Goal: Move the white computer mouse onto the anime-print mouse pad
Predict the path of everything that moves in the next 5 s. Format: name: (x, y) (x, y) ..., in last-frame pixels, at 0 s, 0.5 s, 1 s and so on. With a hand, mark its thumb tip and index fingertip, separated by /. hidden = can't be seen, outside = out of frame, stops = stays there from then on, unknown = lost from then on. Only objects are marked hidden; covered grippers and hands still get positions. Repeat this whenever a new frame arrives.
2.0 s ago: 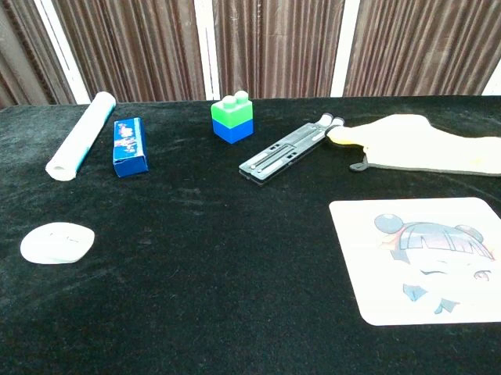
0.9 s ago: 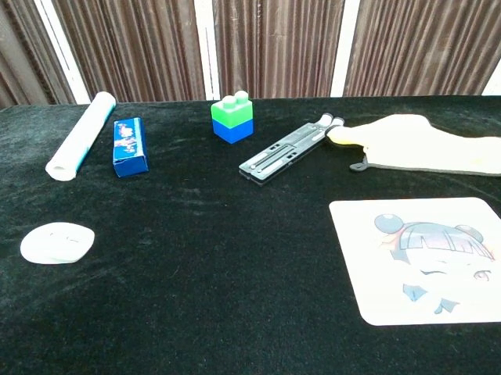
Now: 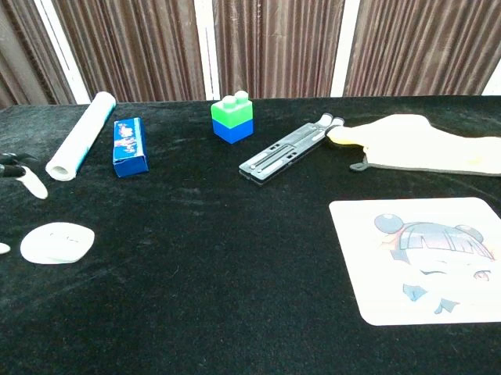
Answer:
white computer mouse: (57, 243) (57, 243) (57, 245) (81, 217) (132, 186) (222, 177) (273, 185) (292, 202) (296, 211) stops
left robot hand: (8, 248)/(45, 196) (38, 260)/(70, 215) (42, 262)/(68, 226) (66, 235)/(91, 197) (118, 201)/(141, 167) (210, 189)/(228, 159) (263, 196)/(279, 167) (281, 210)/(298, 180) (272, 204)/(294, 143) (189, 184)/(214, 112) (53, 177)/(88, 90)

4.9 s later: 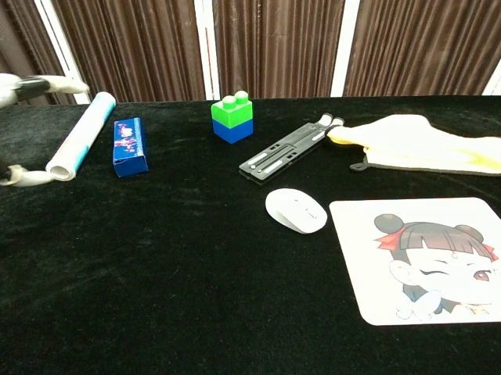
white computer mouse: (296, 211) (296, 211) (296, 211) (296, 211) (296, 211) (296, 211) (296, 210) (297, 207) (300, 200) stops
right robot hand: outside outside outside (395, 184)/(377, 95) (329, 200)/(320, 120) (300, 218)/(299, 144) (294, 228)/(299, 158) (299, 227)/(307, 161) (316, 215)/(323, 152) (313, 214)/(313, 167) (305, 216)/(306, 182)

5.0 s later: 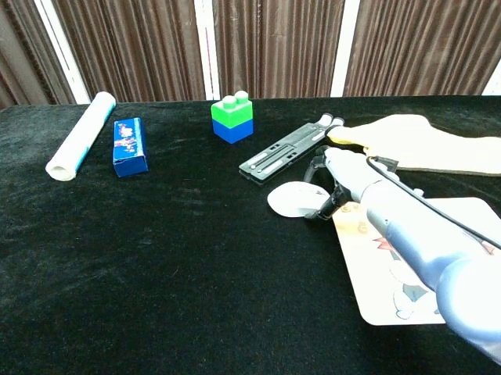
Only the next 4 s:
white computer mouse: (299, 199) (293, 199) (305, 193) (342, 196) (390, 214) (397, 219) (394, 224) (407, 218) (406, 226)
right robot hand: (305, 216)/(306, 182) (300, 215)/(299, 180) (313, 208)/(310, 172) (352, 209)/(343, 174) (402, 226)/(382, 194) (409, 230)/(384, 198) (406, 236)/(378, 203) (423, 228)/(394, 198) (444, 227)/(399, 182)

